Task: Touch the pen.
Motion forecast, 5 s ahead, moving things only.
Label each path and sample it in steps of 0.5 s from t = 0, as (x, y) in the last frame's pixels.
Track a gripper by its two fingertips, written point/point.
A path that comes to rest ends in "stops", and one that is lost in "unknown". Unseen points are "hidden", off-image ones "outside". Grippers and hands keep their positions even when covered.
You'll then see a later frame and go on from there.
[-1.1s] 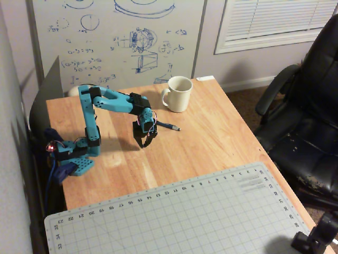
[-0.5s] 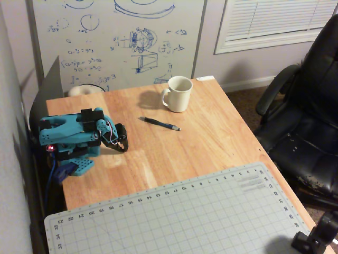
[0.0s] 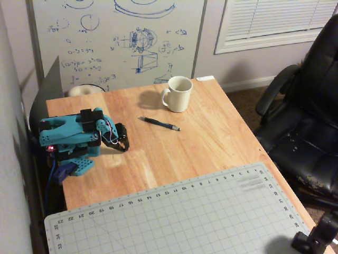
robot gripper: (125, 152)/(127, 150) (125, 152)/(127, 150) (125, 152)/(127, 150) (127, 146)/(129, 144) (134, 134)/(137, 132) (148, 123)/(151, 121) (159, 119)/(161, 117) (162, 122)/(165, 119) (161, 124)/(164, 121) stops

